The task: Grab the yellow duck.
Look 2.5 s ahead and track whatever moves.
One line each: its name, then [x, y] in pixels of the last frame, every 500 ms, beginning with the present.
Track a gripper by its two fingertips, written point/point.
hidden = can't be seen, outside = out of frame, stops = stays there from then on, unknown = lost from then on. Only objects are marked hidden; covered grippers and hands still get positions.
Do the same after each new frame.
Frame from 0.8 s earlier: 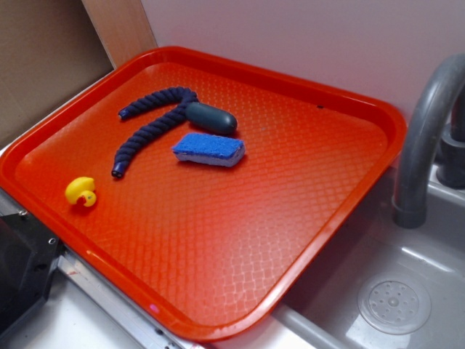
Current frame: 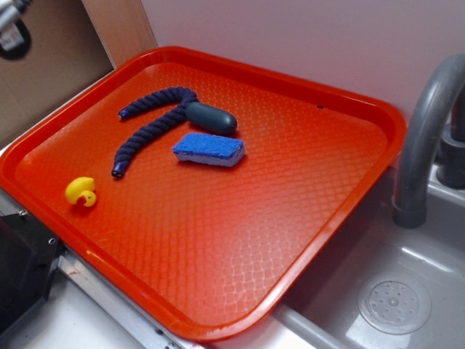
robot's right gripper: outside/[24, 40] [40, 85]/[73, 107] [71, 128]/[101, 153] [82, 160]/[111, 189] [83, 176]/[111, 208] [86, 183]/[108, 209]

